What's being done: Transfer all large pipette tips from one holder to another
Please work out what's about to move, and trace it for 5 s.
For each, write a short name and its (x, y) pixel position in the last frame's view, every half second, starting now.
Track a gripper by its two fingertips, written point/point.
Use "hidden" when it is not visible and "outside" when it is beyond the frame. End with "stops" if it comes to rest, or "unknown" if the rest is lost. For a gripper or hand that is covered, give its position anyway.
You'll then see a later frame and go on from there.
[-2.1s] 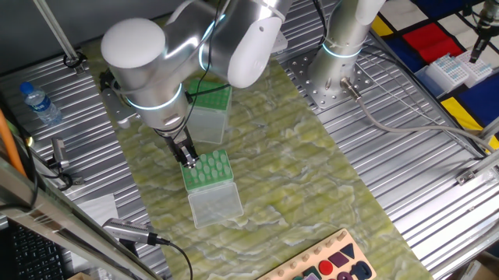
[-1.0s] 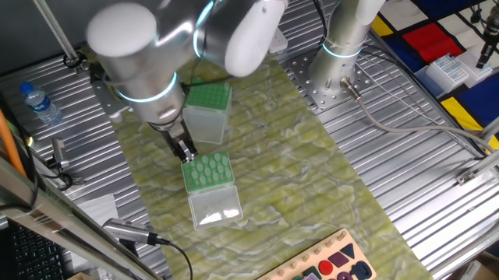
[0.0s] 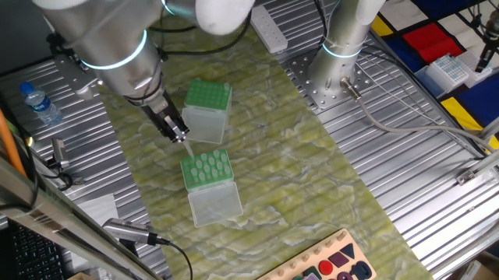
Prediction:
clear large pipette tip: (187, 148) (189, 139) (195, 118) (204, 97) (213, 95) (213, 95) (212, 92) (214, 86) (219, 79) stops
gripper: (181, 138)/(179, 135) (180, 130)/(178, 128) (187, 111)/(185, 109) (198, 89)/(196, 88) (207, 84)/(205, 83) (207, 84)/(205, 82) (207, 84)/(205, 82) (210, 75)/(207, 73) (216, 67)/(213, 66) stops

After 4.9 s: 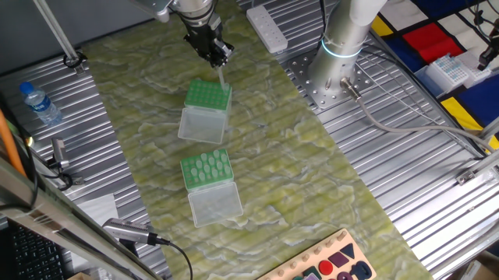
clear large pipette tip: (221, 78) (222, 79) (223, 81) (223, 82) (225, 86) (226, 89) stops
gripper: (218, 67)/(216, 65) (220, 68)/(218, 67) (220, 72)/(218, 70) (221, 72)/(218, 70) (225, 74)/(215, 69) (215, 86)/(213, 84) (205, 118)/(205, 118) (203, 130)/(203, 130) (202, 130)/(202, 130) (203, 132)/(202, 132) (195, 154)/(193, 150)

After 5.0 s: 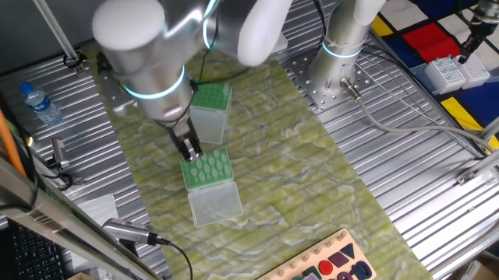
clear large pipette tip: (196, 177) (196, 177) (196, 177) (196, 177) (196, 177) (196, 177) (196, 177) (196, 177) (196, 177) (195, 176) (190, 167)
gripper: (195, 154)/(193, 150) (191, 160)/(191, 160) (190, 159)/(190, 159) (190, 160)/(190, 160) (191, 159)/(191, 159) (190, 170)/(188, 164) (191, 175)/(189, 169) (195, 174)/(193, 168) (195, 175)/(193, 169) (193, 170)/(192, 168) (184, 157)/(183, 154)

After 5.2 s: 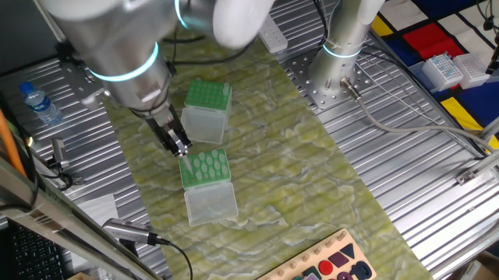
clear large pipette tip: (188, 163) (192, 156) (200, 134) (206, 120) (206, 121) (204, 118) (202, 106) (208, 90) (215, 84) (221, 80) (223, 80)
white tip box: (473, 70) (473, 70) (473, 70) (473, 70) (473, 69) (472, 70) (473, 74) (476, 77) stops
gripper: (182, 152)/(181, 150) (187, 141)/(184, 139) (191, 122)/(188, 120) (200, 111)/(197, 109) (198, 112)/(196, 110) (198, 112)/(196, 111) (199, 93)/(196, 91) (209, 71)/(206, 70) (217, 68)/(214, 67) (221, 68)/(218, 67) (224, 68)/(221, 67)

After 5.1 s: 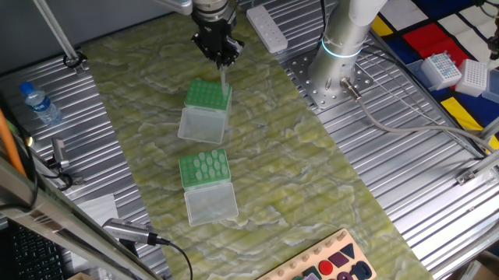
clear large pipette tip: (224, 80) (223, 81) (223, 82) (223, 84) (225, 86) (226, 88) (226, 91) (225, 94) stops
gripper: (224, 68)/(221, 67) (223, 69)/(220, 68) (223, 70)/(220, 69) (224, 72)/(221, 71) (224, 78)/(221, 76) (225, 77)/(222, 76) (228, 79)/(218, 75) (213, 96)/(212, 96) (203, 129)/(203, 129) (199, 149)/(199, 149) (192, 164)/(192, 164)

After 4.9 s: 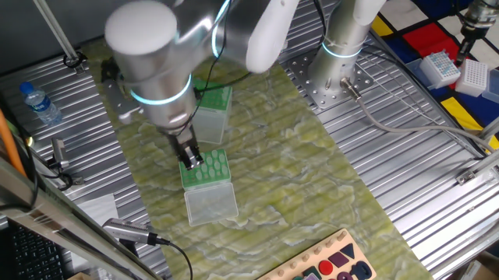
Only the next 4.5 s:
clear large pipette tip: (200, 179) (200, 179) (200, 179) (200, 179) (200, 179) (200, 179) (200, 179) (200, 179) (201, 177) (200, 169)
gripper: (192, 164)/(192, 164) (195, 170)/(195, 170) (195, 169)/(195, 169) (194, 170)/(194, 170) (196, 176)/(194, 171) (197, 179)/(195, 173) (200, 181)/(197, 175) (201, 179)/(198, 174) (200, 175)/(199, 172) (198, 161)/(196, 158)

